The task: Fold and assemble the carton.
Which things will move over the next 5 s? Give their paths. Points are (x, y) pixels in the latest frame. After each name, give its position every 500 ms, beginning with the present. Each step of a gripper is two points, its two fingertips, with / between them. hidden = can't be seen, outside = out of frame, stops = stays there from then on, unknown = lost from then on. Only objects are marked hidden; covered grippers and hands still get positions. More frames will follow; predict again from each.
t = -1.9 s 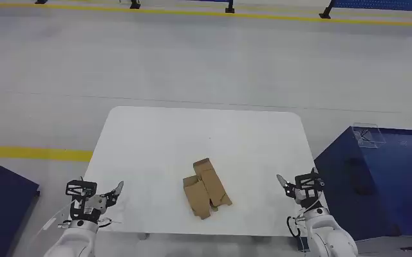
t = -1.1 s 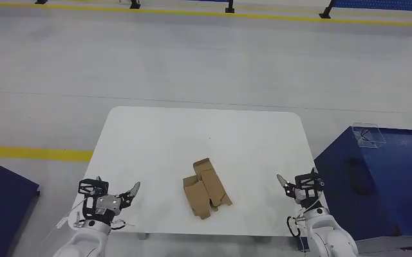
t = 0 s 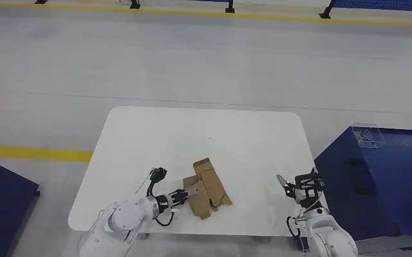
brown cardboard carton: (207, 189) (212, 187) (229, 177) (236, 178) (239, 179) (244, 184) (246, 189) (248, 190) (254, 186) (252, 169) (251, 157)
robot's left gripper: (183, 196)/(197, 190) (198, 193)/(200, 193) (214, 179)/(214, 179) (221, 180)/(221, 180) (222, 180)/(222, 180) (226, 187)/(226, 187) (230, 185)/(230, 185) (228, 191)/(231, 189) (188, 173)/(185, 163) (185, 171)/(184, 160) (185, 171)/(184, 160)
robot's right gripper: (275, 176)/(313, 169) (275, 176)/(313, 169) (275, 176)/(313, 169) (275, 176)/(313, 169) (275, 173)/(310, 166) (284, 158)/(285, 168) (267, 180)/(264, 185) (258, 183)/(258, 184) (264, 180)/(264, 180) (267, 165)/(267, 165) (261, 155)/(261, 154)

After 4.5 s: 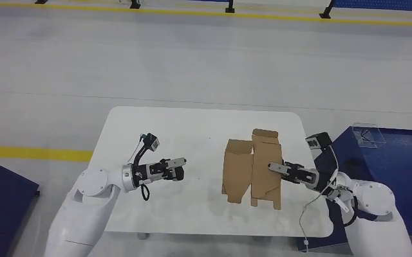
brown cardboard carton: (252, 169) (251, 157) (249, 145) (252, 138) (263, 139) (252, 134) (313, 98) (261, 143) (290, 120) (318, 96) (321, 108)
robot's right gripper: (267, 165)/(267, 165) (261, 155)/(261, 154) (261, 142)/(260, 142) (272, 131)/(271, 131) (261, 147)/(261, 148) (252, 150)/(252, 150) (303, 114)/(302, 115) (279, 139)/(278, 139) (273, 143)/(272, 143) (314, 117)/(313, 116) (303, 133)/(303, 132)

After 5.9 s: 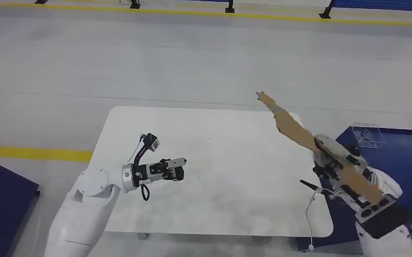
brown cardboard carton: (314, 146) (282, 152) (251, 158) (245, 159) (262, 154) (278, 143) (269, 148) (258, 153) (231, 169) (211, 180) (211, 178)
robot's left gripper: (185, 171)/(184, 160) (185, 171)/(184, 160) (185, 171)/(184, 160) (185, 171)/(184, 160) (185, 171)/(184, 160) (185, 171)/(184, 160) (185, 171)/(184, 160) (185, 171)/(184, 160) (182, 164)/(168, 141) (191, 175)/(192, 155) (203, 179)/(204, 170)
robot's right gripper: (315, 145)/(316, 145) (262, 140)/(262, 139) (251, 159)/(250, 159) (275, 140)/(274, 140) (234, 197)/(234, 198) (280, 146)/(280, 146) (271, 153)/(270, 153) (271, 153)/(270, 153) (238, 164)/(238, 164) (227, 174)/(227, 174) (225, 172)/(225, 172)

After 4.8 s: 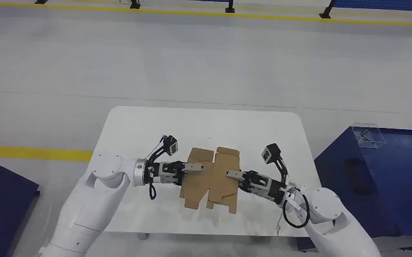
brown cardboard carton: (210, 179) (211, 177) (212, 189) (212, 188) (216, 178) (220, 171) (221, 175) (222, 176) (225, 173) (228, 170) (229, 163)
robot's left gripper: (199, 181)/(201, 165) (201, 175)/(201, 175) (202, 188)/(202, 188) (202, 189)/(202, 188) (185, 201)/(183, 173) (179, 168)/(200, 175) (199, 179)/(226, 204) (216, 207)/(241, 234) (216, 200)/(244, 230) (216, 195)/(247, 224) (208, 194)/(238, 217)
robot's right gripper: (226, 173)/(225, 173) (236, 157)/(230, 174) (244, 141)/(230, 175) (230, 158)/(229, 161) (237, 148)/(236, 149) (235, 152)/(234, 152) (229, 155)/(229, 155) (226, 156)/(226, 157) (222, 159)/(222, 159) (229, 152)/(229, 152) (238, 144)/(238, 144)

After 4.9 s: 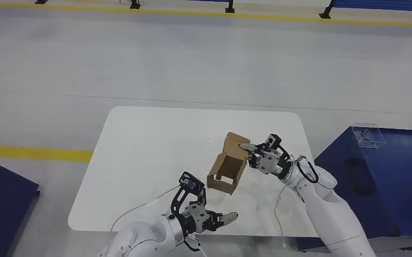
brown cardboard carton: (229, 165) (232, 152) (238, 159) (242, 161) (238, 165) (235, 170) (235, 172) (234, 172) (234, 170) (230, 170) (230, 169)
robot's left gripper: (208, 194)/(238, 217) (193, 178)/(232, 210) (175, 176)/(223, 193) (179, 173)/(227, 186) (179, 177)/(229, 189) (179, 177)/(232, 189) (183, 176)/(233, 187) (182, 175)/(228, 183) (179, 174)/(225, 182) (179, 179)/(229, 184) (180, 177)/(230, 183)
robot's right gripper: (238, 144)/(238, 144) (245, 131)/(245, 131) (237, 136)/(236, 137) (236, 139)/(235, 139) (232, 141)/(232, 141) (226, 147)/(226, 147) (219, 154)/(219, 154) (218, 154)/(218, 154) (221, 150)/(221, 151) stops

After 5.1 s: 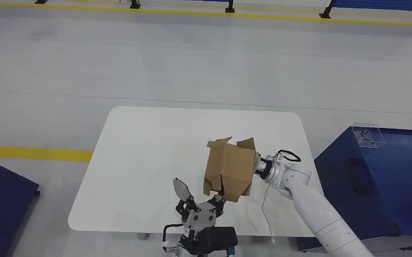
brown cardboard carton: (230, 169) (234, 166) (250, 158) (247, 157) (248, 157) (247, 158) (243, 162) (242, 165) (239, 166) (237, 163) (227, 158)
robot's left gripper: (179, 176)/(229, 183) (169, 182)/(221, 185) (158, 185)/(215, 187) (186, 185)/(236, 193) (194, 181)/(240, 188) (184, 181)/(232, 186) (189, 178)/(235, 184) (196, 173)/(237, 180) (221, 169)/(223, 170) (222, 169)/(223, 169) (213, 158)/(213, 158)
robot's right gripper: (221, 148)/(221, 148) (230, 140)/(229, 141) (238, 135)/(238, 136) (233, 137)/(233, 137) (230, 141)/(230, 141) (231, 139)/(231, 139) (226, 144)/(226, 144) (225, 146)/(225, 147) (225, 147)/(224, 147) (229, 134)/(224, 164) (284, 103)/(267, 139)

